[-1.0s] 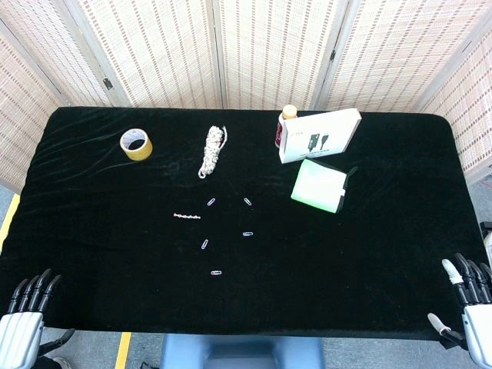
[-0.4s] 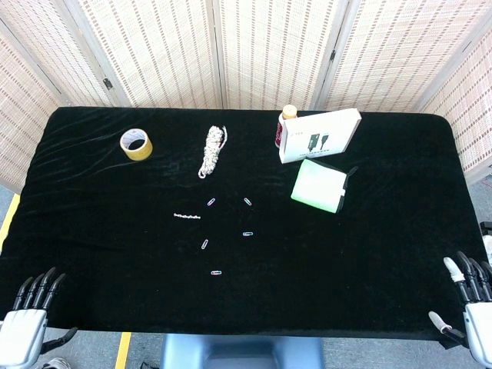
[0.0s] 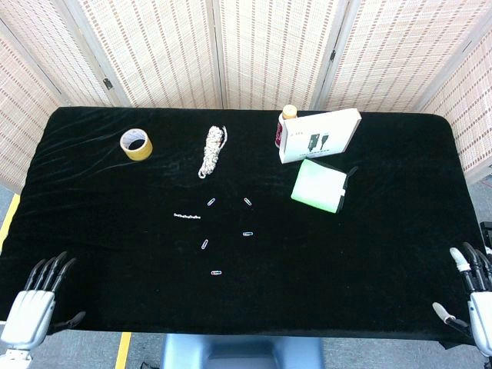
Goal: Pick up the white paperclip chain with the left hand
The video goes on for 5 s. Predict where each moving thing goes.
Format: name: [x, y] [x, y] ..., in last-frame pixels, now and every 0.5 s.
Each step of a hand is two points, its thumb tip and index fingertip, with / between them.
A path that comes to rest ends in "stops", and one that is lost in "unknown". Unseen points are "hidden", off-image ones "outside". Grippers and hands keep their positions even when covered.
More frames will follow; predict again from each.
white beaded paperclip chain: [187, 216] [187, 216] [187, 216] [187, 216] [187, 216] [187, 216] [187, 216] [188, 217] [188, 217] [190, 218] [201, 229]
left robot hand: [84, 313]/[75, 259] [121, 270]/[117, 240] [155, 244]/[155, 228] [188, 227]/[187, 213] [196, 223]/[195, 212] [200, 220]/[199, 210] [195, 220]/[194, 212] [192, 221]/[191, 213] [191, 219]/[190, 211] [194, 220]/[192, 212] [205, 232]/[203, 224]
right robot hand: [434, 304]/[452, 249] [429, 312]/[444, 258] [433, 314]/[451, 261] [434, 310]/[454, 255] [450, 309]/[485, 258] [453, 307]/[487, 254] [449, 308]/[481, 254] [448, 307]/[479, 254] [448, 307]/[480, 254] [452, 312]/[483, 255] [459, 325]/[488, 257]

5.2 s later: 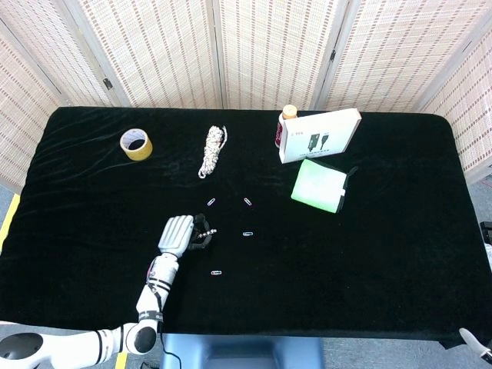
white beaded paperclip chain: [205, 234] [218, 236] [215, 240] [209, 244] [206, 253] [211, 263] [211, 267] [213, 271] [200, 261] [179, 248] [165, 238]
small paperclip: hidden hidden hidden [202, 249] [200, 259] [205, 269] [204, 273] [205, 278] [194, 267] [176, 254] [162, 244]
small paperclip: [216, 273] [216, 273] [216, 273] [216, 273] [216, 273] [216, 273] [216, 273] hidden [192, 256] [180, 250] [164, 241]
left robot hand: [210, 237]/[208, 228] [223, 238]/[220, 230] [221, 242]/[218, 234] [215, 246]/[212, 237] [212, 255]/[210, 247] [217, 266]/[214, 257] [216, 271]/[214, 262] [219, 273]/[216, 264] [207, 264]/[204, 255] [186, 251]/[183, 241] [171, 241]/[167, 231]
right robot hand: [461, 330]/[490, 258] [469, 334]/[490, 262] [467, 335]/[490, 263] [467, 336]/[490, 265] [469, 339]/[490, 268] outside outside outside outside [476, 357]/[490, 288] [475, 353]/[490, 285]

